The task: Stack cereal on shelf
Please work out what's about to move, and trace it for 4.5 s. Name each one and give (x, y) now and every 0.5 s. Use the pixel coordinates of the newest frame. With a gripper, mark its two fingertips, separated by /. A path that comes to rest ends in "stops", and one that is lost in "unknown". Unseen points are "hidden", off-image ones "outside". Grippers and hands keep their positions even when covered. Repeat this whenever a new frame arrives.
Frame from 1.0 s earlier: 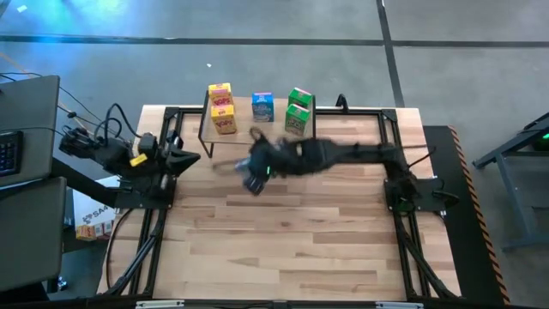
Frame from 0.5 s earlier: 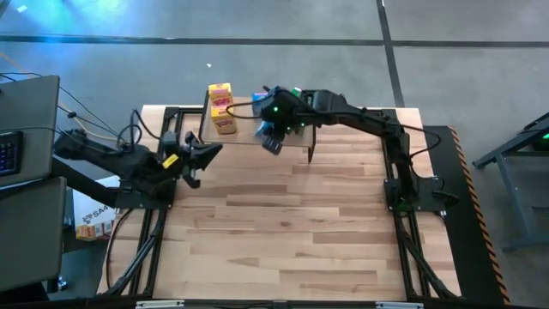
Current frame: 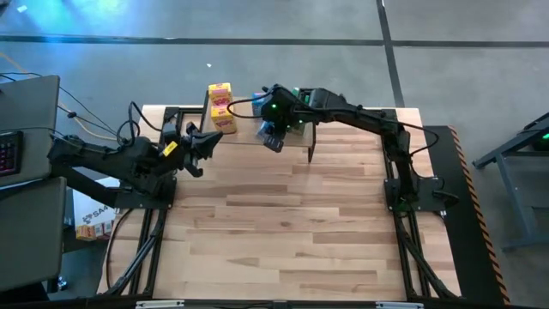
blue cereal box: (268, 130) (265, 129) (262, 128) (255, 124) stops
robot's left gripper: (222, 133)/(222, 133) (222, 132)/(222, 132) (223, 132)/(223, 132) (223, 133)/(223, 133) (219, 131)/(219, 131) (213, 132)/(213, 132) (209, 137)/(209, 137) (199, 135)/(199, 135) (199, 134)/(199, 134) (213, 152)/(213, 152)
robot's right gripper: (268, 131)/(271, 125) (266, 131)/(269, 124) (265, 133)/(267, 126) (262, 127)/(266, 115) (267, 125)/(271, 113) (283, 141)/(284, 137) (270, 146)/(270, 146) (278, 160)/(278, 160) (326, 151)/(326, 151) (335, 158)/(335, 158)

